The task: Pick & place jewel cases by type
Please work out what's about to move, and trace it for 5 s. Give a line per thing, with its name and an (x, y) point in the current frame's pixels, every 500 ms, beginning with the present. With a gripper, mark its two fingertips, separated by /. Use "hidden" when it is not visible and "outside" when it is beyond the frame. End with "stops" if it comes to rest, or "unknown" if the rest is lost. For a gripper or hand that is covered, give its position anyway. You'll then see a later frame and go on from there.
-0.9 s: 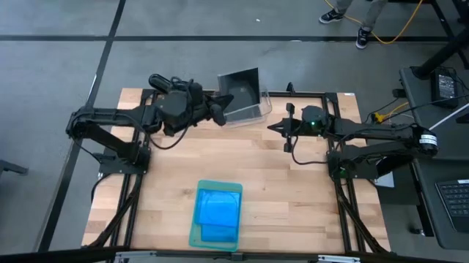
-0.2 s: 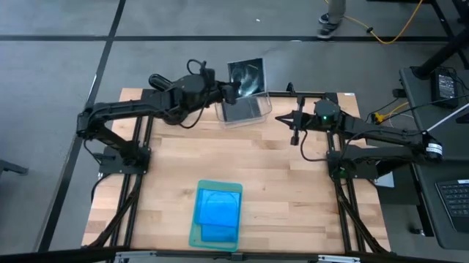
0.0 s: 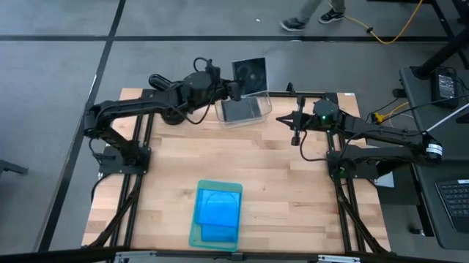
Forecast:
black jewel case: (250, 77) (256, 83) (253, 90) (249, 96) (245, 103) (243, 107) stops
robot's left gripper: (243, 81)/(243, 81) (250, 86)/(251, 86) (249, 92)/(250, 92) (243, 102)/(244, 102) (245, 107)/(246, 107) (243, 108)/(247, 108) (234, 110)/(241, 111) (240, 102)/(247, 102) (265, 111)/(266, 112) (217, 125)/(217, 125) (193, 148)/(193, 148)
robot's right gripper: (276, 119)/(277, 119) (278, 119)/(278, 119) (280, 119)/(280, 119) (283, 117)/(283, 117) (283, 117)/(283, 117) (283, 118)/(283, 118) (283, 118)/(283, 118) (283, 119)/(283, 118) (296, 112)/(296, 112) (326, 121)/(326, 121) (328, 129)/(328, 129)

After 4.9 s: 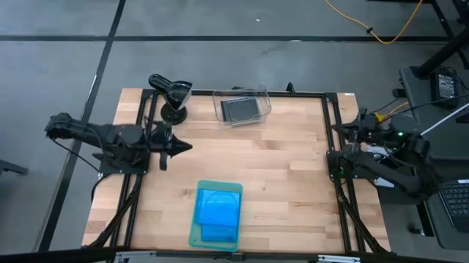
robot's right gripper: (331, 127)/(331, 126) (326, 123)/(326, 123) (321, 119)/(321, 119) (321, 119)/(321, 119) (321, 120)/(321, 120) (313, 123)/(313, 123) (292, 140)/(292, 140) (293, 153)/(293, 153) (293, 169)/(293, 169) stops

